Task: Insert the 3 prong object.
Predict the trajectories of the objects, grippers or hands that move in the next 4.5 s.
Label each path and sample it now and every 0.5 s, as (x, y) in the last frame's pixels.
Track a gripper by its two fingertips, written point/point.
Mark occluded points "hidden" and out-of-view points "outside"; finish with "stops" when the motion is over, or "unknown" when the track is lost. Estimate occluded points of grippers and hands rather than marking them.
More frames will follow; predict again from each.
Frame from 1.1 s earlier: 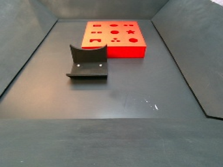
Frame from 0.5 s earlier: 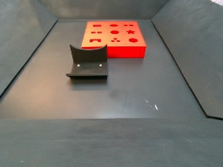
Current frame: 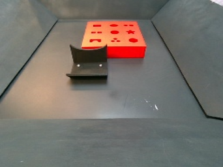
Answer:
brown three-prong peg: hidden (116, 2) (118, 5) (116, 8) (112, 10) (108, 12) (111, 15) (114, 19) (115, 23) (116, 25)
robot gripper: outside outside outside outside outside (102, 6)/(110, 2) (105, 11)/(113, 7) (109, 17)/(116, 12) (110, 22)/(117, 17) (110, 25)/(118, 20)

